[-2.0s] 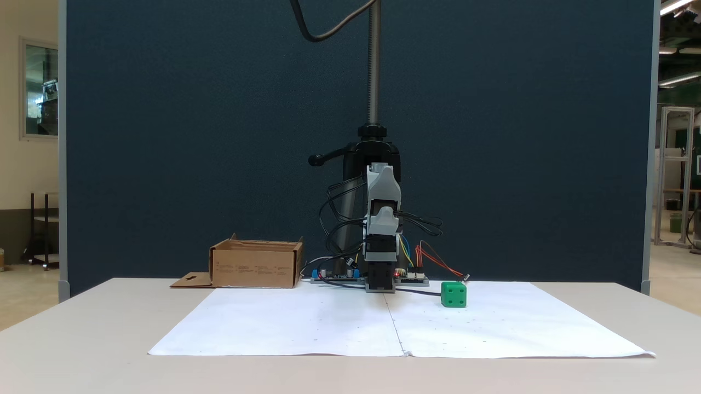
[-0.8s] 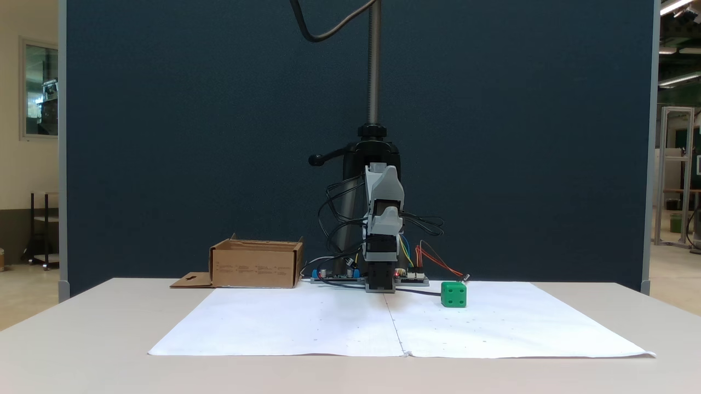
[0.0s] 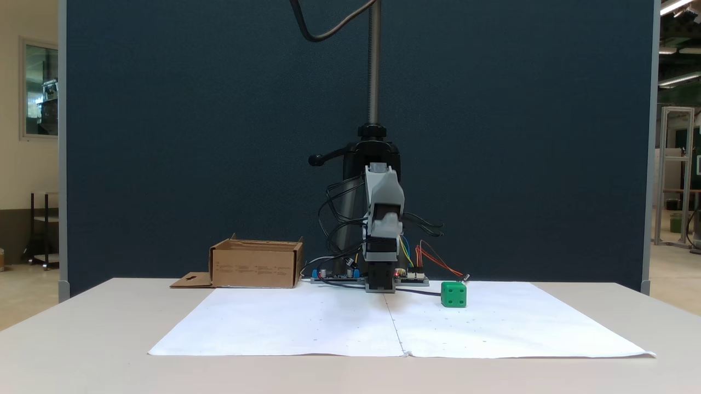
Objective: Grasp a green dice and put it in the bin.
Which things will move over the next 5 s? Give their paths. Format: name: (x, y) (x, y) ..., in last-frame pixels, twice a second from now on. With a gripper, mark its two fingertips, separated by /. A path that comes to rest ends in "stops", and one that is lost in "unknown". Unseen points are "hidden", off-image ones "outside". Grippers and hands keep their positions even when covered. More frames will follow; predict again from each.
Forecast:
grey robot gripper: (392, 173)/(391, 214) (391, 229)/(390, 265) (396, 201)/(392, 239) (395, 220)/(391, 232) (425, 219)/(416, 227) (434, 220)/(425, 228) (436, 223)/(430, 230) (439, 227)/(434, 232) (442, 236)/(437, 239) (446, 245)/(440, 245) (451, 252)/(444, 251)

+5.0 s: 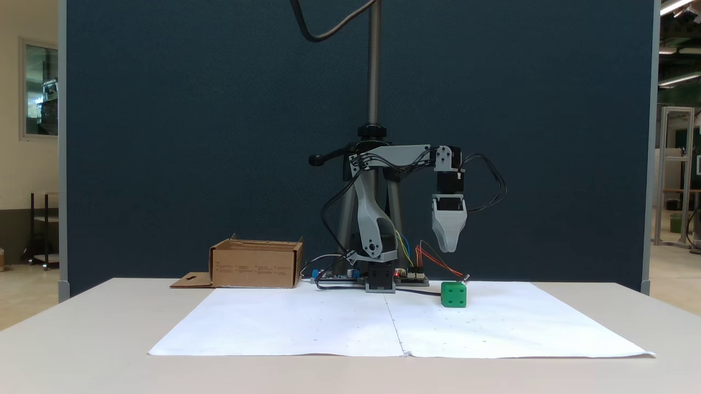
grey robot gripper: (451, 252)/(444, 251) (451, 264)/(442, 263) (457, 270)/(449, 270) (456, 277)/(449, 276) (456, 287)/(449, 285) (456, 294)/(449, 290) (456, 303)/(450, 296) (455, 308)/(451, 300) (454, 308)/(451, 300) (453, 304)/(450, 297) (451, 296)/(449, 290)

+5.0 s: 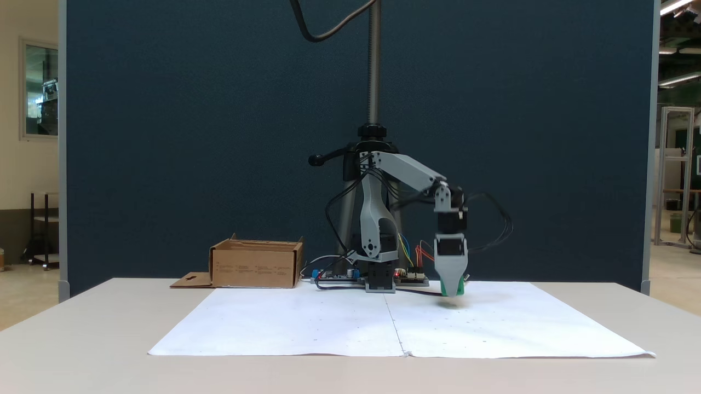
green dice: (452, 282) (457, 257) (406, 243) (300, 234) (268, 223) (266, 227) hidden hidden hidden hidden hidden
grey robot gripper: (451, 296)/(449, 290) (456, 270)/(453, 266) (395, 254)/(413, 251) (281, 240)/(310, 244) (253, 227)/(277, 234) (251, 230)/(275, 238) (235, 232)/(268, 243) (234, 215)/(266, 234) (269, 185)/(294, 218) (358, 174)/(363, 213) (365, 150)/(369, 195)

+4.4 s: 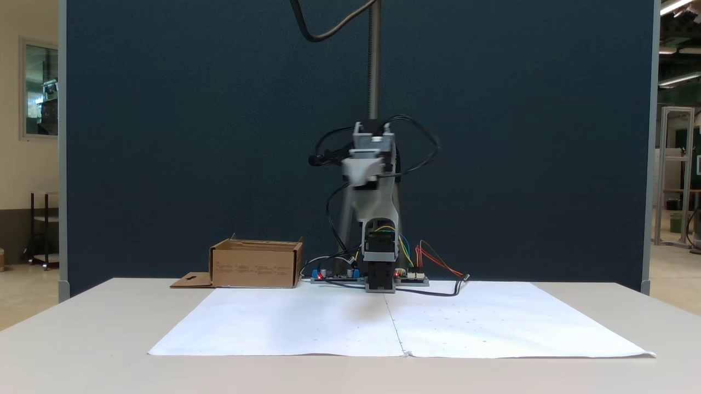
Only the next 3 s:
grey robot gripper: (356, 178)/(361, 217) (364, 155)/(367, 198) (372, 132)/(373, 180) (377, 139)/(377, 192) (381, 162)/(381, 210) (385, 170)/(384, 213) (387, 167)/(387, 208)

